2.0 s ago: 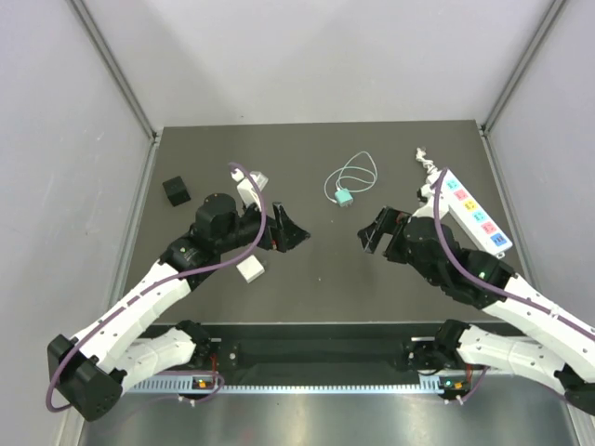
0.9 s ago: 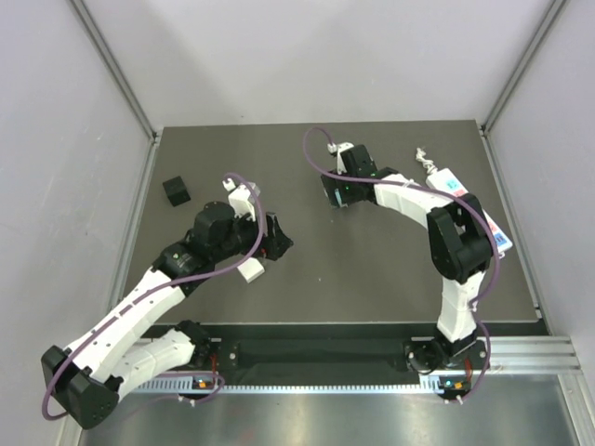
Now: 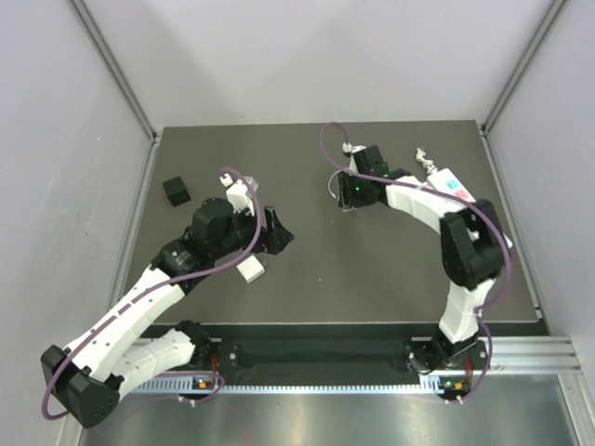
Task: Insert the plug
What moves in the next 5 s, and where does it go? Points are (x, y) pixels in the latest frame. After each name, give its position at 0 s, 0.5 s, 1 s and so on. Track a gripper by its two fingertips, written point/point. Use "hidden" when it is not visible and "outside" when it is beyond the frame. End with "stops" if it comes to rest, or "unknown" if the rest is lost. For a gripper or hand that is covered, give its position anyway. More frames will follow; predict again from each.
teal charger plug with cable: (347, 202) (330, 213) (313, 205) (309, 208) (309, 206) (314, 209) (328, 220) (347, 226) (353, 235) (352, 236) (348, 234)
robot's left gripper: (267, 231)/(293, 235) (286, 223)/(308, 228) (302, 224)/(326, 234) (295, 215)/(320, 222) (303, 211)/(317, 216) (308, 214)/(318, 218) (320, 226)/(327, 230) (346, 229)/(349, 231) (352, 237)/(351, 240) (352, 239)/(351, 241) (352, 243)/(353, 248)
robot's right gripper: (342, 204)/(353, 202) (327, 214)/(333, 219) (310, 205)/(313, 212) (304, 207)/(307, 214) (304, 207)/(306, 214) (304, 204)/(310, 218) (325, 223)/(337, 223) (346, 233)/(354, 226) (355, 233)/(357, 229) (357, 230)/(358, 227) (350, 228)/(352, 227)

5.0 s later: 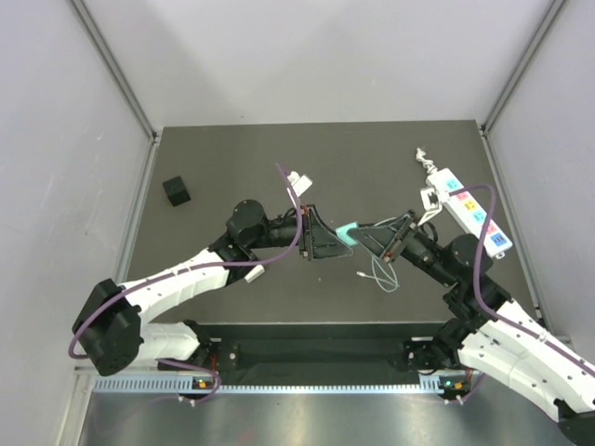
teal charger plug with cable: (348, 234) (387, 190) (417, 175) hidden hidden hidden hidden hidden hidden hidden (351, 122)
robot's left gripper: (351, 244)/(353, 249) (325, 245)/(344, 251) (300, 232)/(323, 246) (293, 234)/(317, 250) (289, 234)/(315, 250) (289, 235)/(315, 251) (287, 234)/(313, 249) (283, 231)/(310, 244) (277, 226)/(305, 240) (271, 222)/(299, 235) (253, 216)/(283, 227)
robot's right gripper: (350, 227)/(353, 226) (383, 163)/(390, 162) (448, 166)/(456, 164) (485, 71)/(493, 69) (487, 45)/(495, 42) (512, 13)/(521, 10) outside (460, 96)/(466, 93) (446, 138)/(452, 134) (350, 116)/(355, 111) (351, 115)/(358, 112)

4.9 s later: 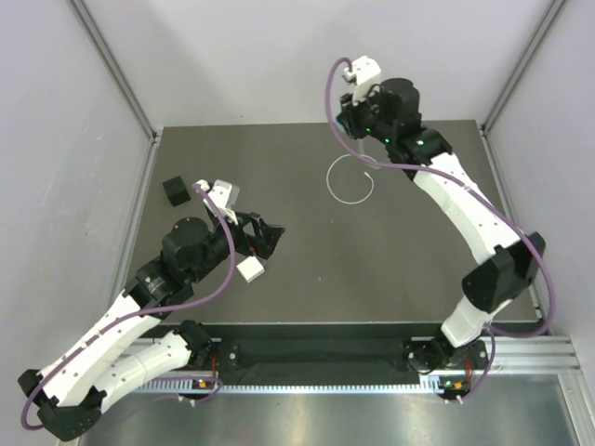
teal charger plug with cable: (343, 122) (402, 127) (428, 74) hidden hidden (456, 161) (451, 173) (452, 181) stops
robot's left gripper: (253, 216)/(283, 227) (253, 217)/(284, 227) (256, 218)/(286, 229) (258, 218)/(289, 229) (263, 221)/(292, 233) (266, 222)/(293, 236) (268, 223)/(295, 238) stops
robot's right gripper: (339, 116)/(346, 112) (417, 126)/(425, 126) (419, 77)/(426, 76) outside (458, 133)/(465, 131) (452, 155)/(458, 152) (446, 170)/(450, 167) (449, 177)/(454, 175) stops

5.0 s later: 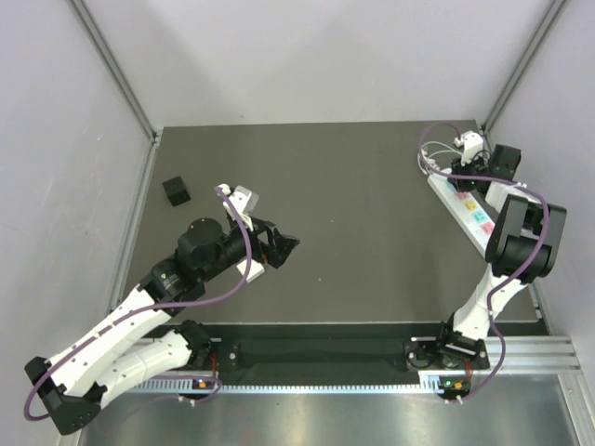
teal charger plug with cable: (455, 182) (456, 181) (436, 178) (416, 175) (409, 175) stops
white power strip: (470, 213) (470, 215) (442, 214) (427, 211) (420, 209) stops
robot's right gripper: (451, 179)/(457, 177) (452, 178)/(458, 176) (428, 167)/(439, 164) (369, 157)/(386, 152) (408, 162)/(425, 159) (406, 171)/(417, 167) (412, 170)/(413, 170) (414, 171)/(414, 171) (409, 178)/(420, 177) (405, 177)/(419, 174) (404, 171)/(414, 168)

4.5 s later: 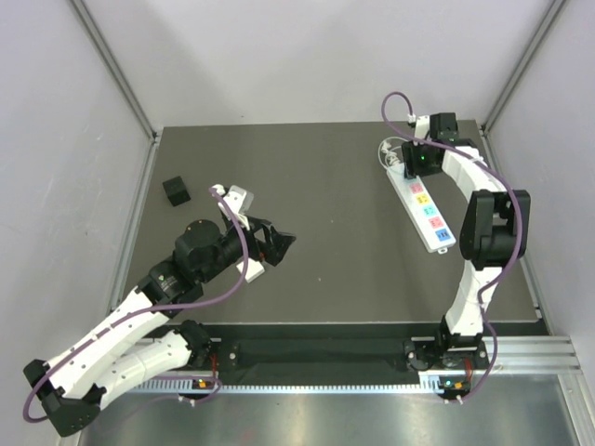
robot's right gripper: (405, 176)/(418, 173) (403, 171)/(414, 168) (404, 172)/(410, 170) (406, 167)/(412, 166) (439, 78)/(447, 77) (470, 100)/(477, 99) (448, 147)/(454, 146) (505, 70)/(513, 70) (544, 8)/(553, 9) (442, 140)/(449, 138) (407, 157)/(412, 155)

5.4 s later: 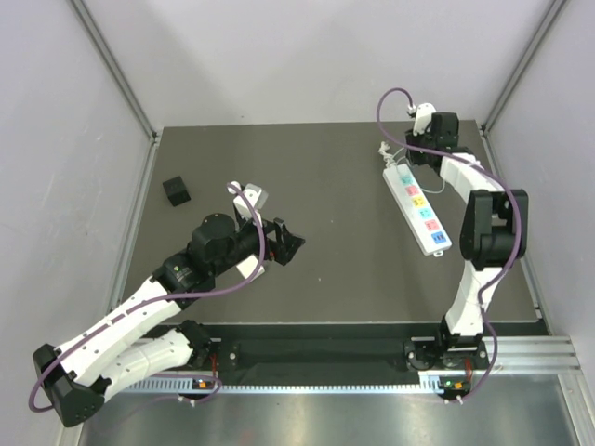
teal charger plug with cable: (412, 158) (414, 182) (430, 211) (431, 219) stops
robot's right gripper: (408, 155)/(414, 153) (412, 179)/(417, 176) (429, 212)/(435, 210) (430, 217)/(435, 215) (432, 218)/(437, 216) (433, 219)/(439, 218) (433, 220)/(439, 219) (433, 224)/(439, 222) (431, 223)/(437, 221) (427, 230)/(439, 227) (433, 214)/(456, 210)

